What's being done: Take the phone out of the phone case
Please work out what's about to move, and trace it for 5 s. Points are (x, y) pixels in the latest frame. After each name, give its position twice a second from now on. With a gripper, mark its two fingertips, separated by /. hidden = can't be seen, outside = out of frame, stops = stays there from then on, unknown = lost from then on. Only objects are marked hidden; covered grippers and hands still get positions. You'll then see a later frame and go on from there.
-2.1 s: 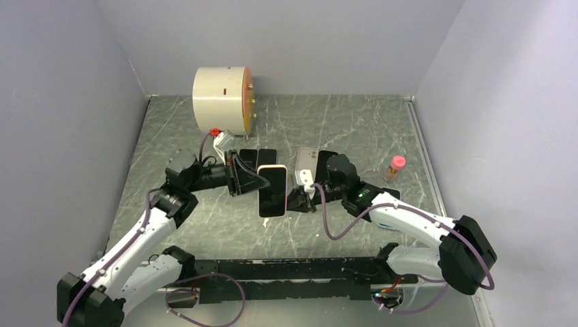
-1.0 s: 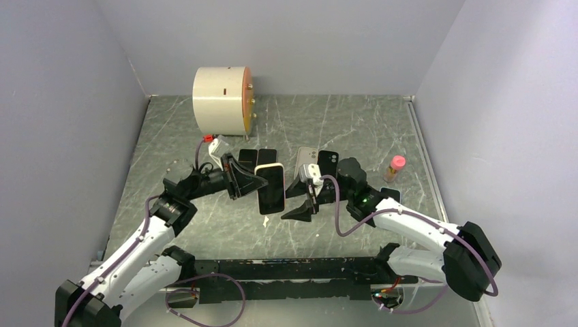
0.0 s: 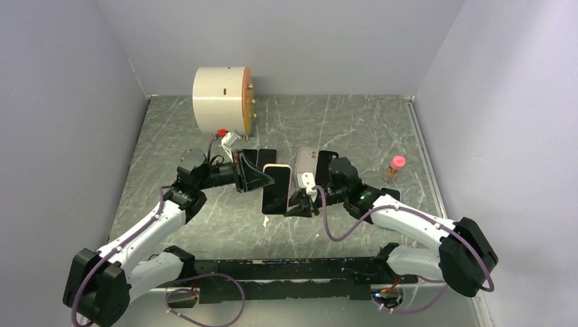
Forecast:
black smartphone: (276, 189) (273, 178) (267, 167) (258, 156) (254, 151) (258, 152) (261, 153) stops
pale pink phone case: (276, 189) (273, 178) (267, 167) (258, 156) (254, 151) (258, 152) (261, 153) stops
robot's left gripper: (273, 177)/(274, 179) (271, 164)/(271, 165) (263, 156)/(264, 156) (249, 145)/(250, 145) (243, 142)/(243, 142) (248, 143)/(248, 143) (249, 146)/(249, 146) stops
robot's right gripper: (283, 214)/(282, 207) (279, 200)/(279, 200) (282, 210)/(284, 189) (266, 195)/(276, 175) (261, 186)/(269, 168) (258, 179)/(263, 165) (260, 180)/(261, 177) (264, 179)/(265, 175) (264, 180)/(265, 177) (266, 178)/(267, 173) (262, 183)/(262, 179)

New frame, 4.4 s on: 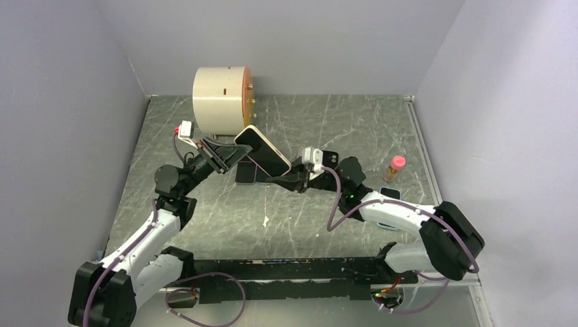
black smartphone: (263, 153) (261, 155) (260, 158) (259, 160) (261, 160) (260, 168) (261, 175) stops
pale pink phone case: (263, 153) (261, 155) (260, 158) (259, 160) (261, 160) (260, 168) (261, 175) stops
robot's left gripper: (251, 146)/(251, 146) (251, 145)/(252, 148) (252, 149)/(252, 150) (254, 149)/(254, 150) (256, 150)/(256, 150) (257, 159)/(258, 160) (259, 165)/(259, 167) stops
robot's right gripper: (267, 178)/(267, 174) (262, 182)/(262, 178) (262, 187)/(261, 183) (265, 190)/(265, 185) (268, 189)/(268, 182) (279, 198)/(280, 182) (279, 198)/(279, 187) (279, 199)/(278, 193) (277, 196)/(277, 195) (281, 204)/(279, 195) (280, 206)/(277, 194)

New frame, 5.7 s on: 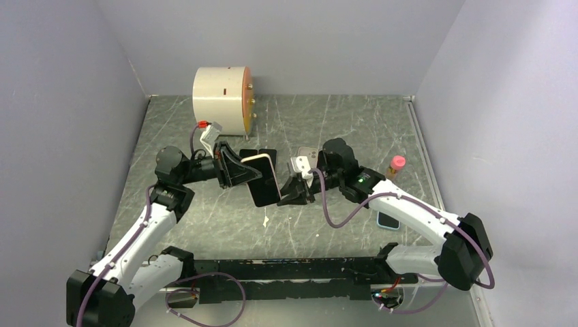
robot's left gripper: (261, 171)/(262, 172) (262, 169)/(262, 170) (260, 171)/(260, 172) (260, 170)/(260, 171) (262, 172)/(262, 174) (262, 170)/(263, 172) (262, 168)/(262, 169) (263, 164)/(263, 165) (267, 165)/(267, 167) stops
robot's right gripper: (277, 203)/(276, 197) (277, 199)/(277, 198) (279, 205)/(277, 195) (275, 204)/(273, 196) (277, 204)/(276, 201) (276, 202)/(275, 199) (274, 198)/(273, 195) (274, 193)/(274, 190) (273, 187)/(272, 181) (271, 182)/(271, 180) (275, 181)/(275, 180)

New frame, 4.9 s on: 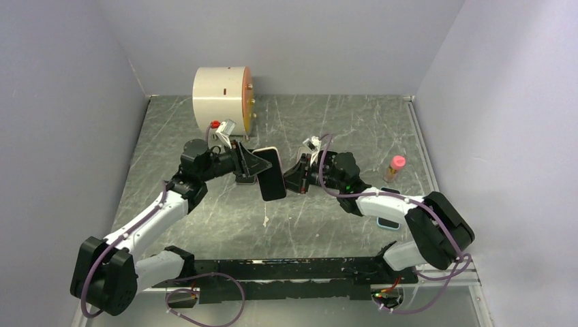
black smartphone: (269, 174) (270, 176) (276, 177) (282, 179) (282, 181) (287, 179) (277, 186) (267, 194) (256, 202) (252, 204) (249, 207)
pale pink phone case: (269, 174) (271, 176) (278, 177) (286, 179) (287, 180) (289, 179) (290, 178) (291, 177) (292, 176) (296, 187) (300, 199)
robot's left gripper: (267, 162)/(271, 164) (255, 166)/(267, 164) (255, 171)/(273, 172) (265, 182)/(284, 190) (271, 185)/(287, 194) (274, 186)/(285, 193) (277, 188)/(278, 188) (274, 189)/(274, 190) (265, 200)/(265, 200) (249, 208)/(249, 209) (248, 210)/(248, 210)
robot's right gripper: (274, 182)/(274, 180) (276, 181)/(277, 180) (280, 184)/(281, 184) (285, 185)/(287, 186) (285, 185)/(286, 186) (284, 185)/(286, 185) (283, 184)/(285, 184) (286, 181)/(287, 181) (294, 182)/(295, 182) (309, 200)/(311, 200) (305, 209)/(307, 210)

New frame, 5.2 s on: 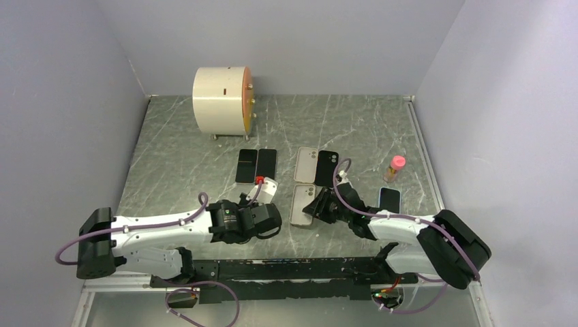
black smartphone: (247, 208) (253, 206) (259, 203) (262, 203) (262, 205) (262, 207) (262, 209) (262, 208) (262, 207) stops
robot's left gripper: (248, 212)/(249, 212) (249, 215)/(249, 215) (257, 215)/(258, 216) (265, 218)/(270, 222) (263, 215)/(279, 226) (251, 207)/(274, 214) (247, 208)/(270, 213) (250, 209)/(272, 214) (251, 209)/(271, 211) (254, 206)/(273, 207) (253, 207)/(272, 206)
robot's right gripper: (304, 209)/(310, 212) (305, 204)/(320, 210) (306, 204)/(320, 209) (307, 205)/(322, 210) (308, 205)/(323, 209) (309, 200)/(326, 205) (302, 202)/(320, 206) (303, 200)/(321, 203) stops

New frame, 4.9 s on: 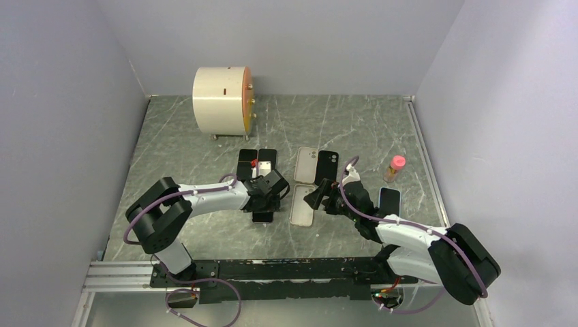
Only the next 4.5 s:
phone in light blue case: (389, 209) (389, 209) (389, 209) (389, 209) (389, 209) (389, 209) (389, 209) (387, 208) (378, 204) (372, 202)
robot's left gripper: (253, 207)/(272, 207) (249, 208)/(273, 208) (246, 199)/(271, 197) (226, 189)/(251, 185) (198, 174)/(225, 170) (182, 179)/(210, 175) stops
robot's right gripper: (305, 197)/(322, 201) (303, 200)/(319, 203) (297, 197)/(313, 201) (301, 199)/(319, 202) (326, 200)/(349, 206) (376, 187)/(397, 205) (394, 181)/(410, 202) (388, 189)/(403, 211) (369, 189)/(387, 206) (360, 194)/(381, 209)

